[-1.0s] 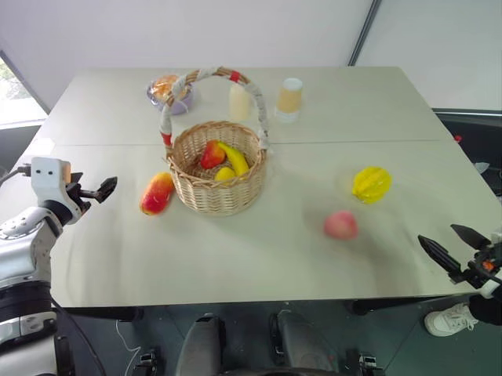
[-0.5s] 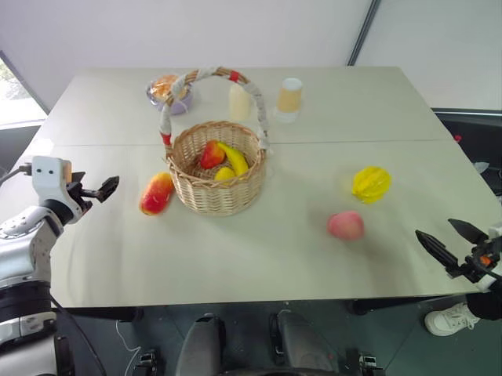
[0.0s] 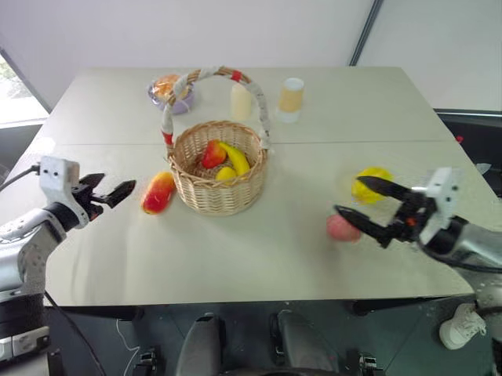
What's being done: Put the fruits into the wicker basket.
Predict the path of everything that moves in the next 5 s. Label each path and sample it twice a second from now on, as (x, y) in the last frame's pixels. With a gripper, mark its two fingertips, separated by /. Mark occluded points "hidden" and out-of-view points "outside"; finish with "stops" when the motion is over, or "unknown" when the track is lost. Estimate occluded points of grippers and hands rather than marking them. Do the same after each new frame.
red and yellow mango: (158, 193) (158, 193) (144, 184) (130, 174) (181, 158) (229, 157) stops
pink peach: (345, 225) (345, 225) (345, 225) (345, 225) (345, 225) (345, 225) (341, 221) (311, 199) (236, 163) (220, 170) (215, 175)
left gripper: (105, 174)/(136, 181) (144, 183)/(172, 196) (136, 178)/(159, 192) (127, 173)/(147, 189) (174, 151)/(195, 177) (220, 139)/(239, 172) (234, 184)/(246, 224) (221, 191)/(232, 229) (166, 172)/(189, 200) (210, 170)/(231, 202) (252, 176)/(270, 213)
right gripper: (356, 178)/(333, 206) (293, 179)/(279, 221) (293, 178)/(280, 220) (293, 176)/(281, 219) (315, 183)/(300, 222) (346, 202)/(331, 237) (342, 205)/(329, 236) (315, 184)/(301, 209) (240, 134)/(223, 171) (300, 143)/(282, 180) (368, 169)/(344, 198)

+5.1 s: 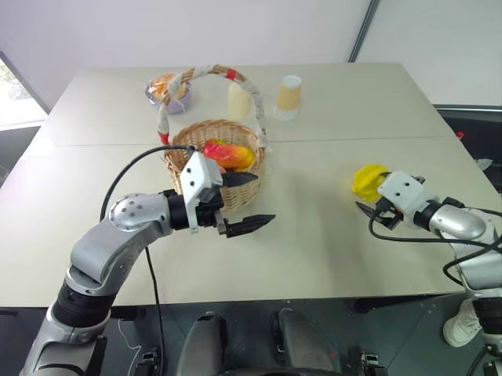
red and yellow mango: (230, 155) (230, 155) (230, 155) (230, 155) (230, 155) (230, 155) (229, 155) (227, 156) (270, 141) (378, 115) (387, 123)
pink peach: (213, 175) (213, 175) (213, 175) (213, 175) (213, 175) (213, 175) (213, 176) (212, 176) (247, 158) (340, 118) hidden
yellow starfruit: (372, 184) (372, 184) (370, 180) (368, 172) (242, 146) (214, 143) (188, 160) (188, 159) (230, 140) (343, 102) (356, 109)
wicker basket: (217, 153) (217, 153) (217, 153) (217, 153) (217, 153) (217, 153) (216, 153) (214, 151) (257, 132) (370, 103) (381, 112)
left gripper: (259, 177)/(276, 215) (256, 178)/(274, 216) (252, 179)/(269, 216) (246, 178)/(264, 214) (158, 163)/(183, 191) (155, 162)/(183, 191) (166, 160)/(193, 187) (178, 160)/(205, 185) (183, 156)/(210, 183) (192, 148)/(217, 175) (168, 162)/(195, 183)
right gripper: (380, 174)/(355, 201) (376, 171)/(361, 203) (371, 172)/(365, 200) (365, 171)/(364, 189) (251, 138)/(249, 165) (217, 124)/(212, 162) (266, 109)/(245, 147) (267, 110)/(246, 122) (313, 105)/(303, 108) (425, 90)/(419, 92) (403, 127)/(388, 136)

